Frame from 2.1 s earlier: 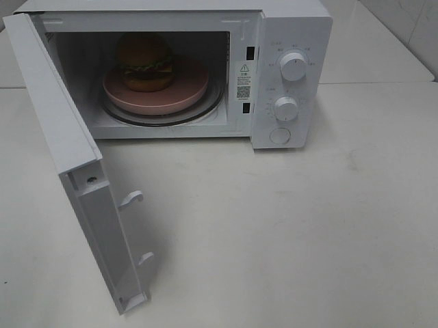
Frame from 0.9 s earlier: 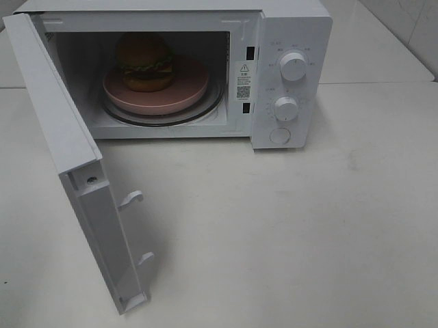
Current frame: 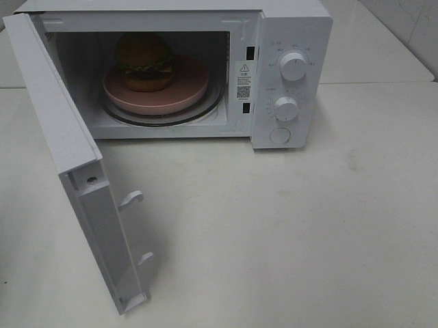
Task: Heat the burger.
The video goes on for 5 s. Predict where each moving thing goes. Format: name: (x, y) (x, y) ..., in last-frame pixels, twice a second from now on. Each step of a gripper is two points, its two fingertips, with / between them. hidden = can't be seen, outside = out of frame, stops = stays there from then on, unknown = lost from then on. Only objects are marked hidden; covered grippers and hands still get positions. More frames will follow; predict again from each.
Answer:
white microwave door: (77, 159) (77, 159) (77, 159) (79, 158) (91, 151) (113, 135) (123, 115) (133, 96) (139, 84) stops
left gripper: outside outside outside (11, 135)/(13, 144) (60, 139)/(63, 148) (90, 139)/(93, 148) (117, 113)/(121, 119) (143, 86)/(148, 90) (164, 70)/(170, 73) (179, 77)/(185, 80) (187, 116)/(195, 121)

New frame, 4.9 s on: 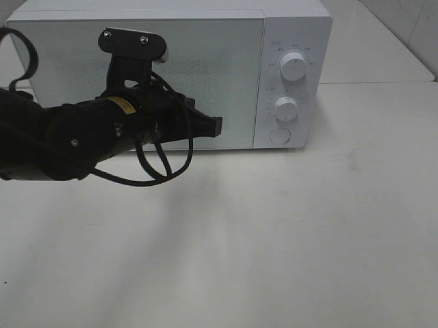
left gripper: (185, 98)/(192, 102) (194, 184)/(205, 194) (112, 220)/(122, 234) (15, 175)/(27, 184) outside outside outside outside outside outside outside

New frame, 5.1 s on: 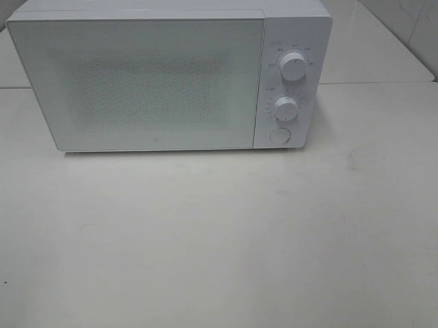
right gripper: outside outside outside outside (417, 111)/(431, 96) (374, 101)/(401, 80) (329, 98)/(359, 89) (309, 104)/(348, 107) (288, 112)/(333, 117) (267, 110)/(316, 113) (263, 104)/(310, 107)

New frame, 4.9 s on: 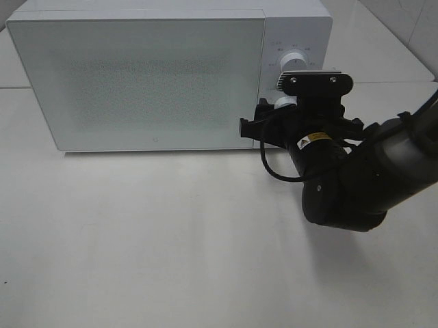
right gripper: (263, 104)/(310, 107) (266, 105)/(306, 107) (274, 107)/(298, 108) (275, 106)/(298, 108) (275, 104)/(297, 112) (279, 101)/(294, 115) (283, 98)/(289, 119) (286, 97)/(286, 120) (288, 97)/(284, 120) (288, 96)/(282, 125) (283, 97)/(283, 144)

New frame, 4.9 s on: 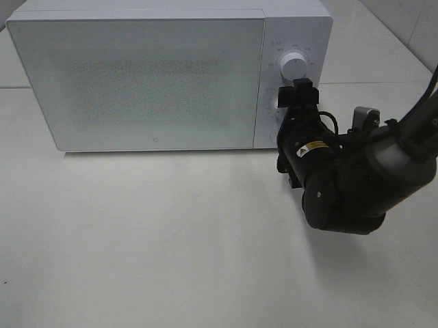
right gripper: (285, 92)/(282, 140) (275, 110)/(285, 155) (258, 151)/(277, 145) (247, 204)/(260, 181) (260, 255)/(259, 224) (303, 264)/(301, 219) outside outside outside outside outside

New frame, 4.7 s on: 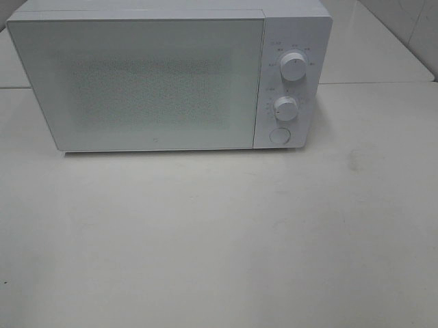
right gripper: outside outside outside (424, 96)/(435, 81) (388, 79)/(412, 67) (359, 80)/(391, 74) (324, 110)/(365, 117) (289, 137)/(337, 142) (284, 139)/(329, 150) (294, 138)/(317, 169) (301, 145)/(309, 175)

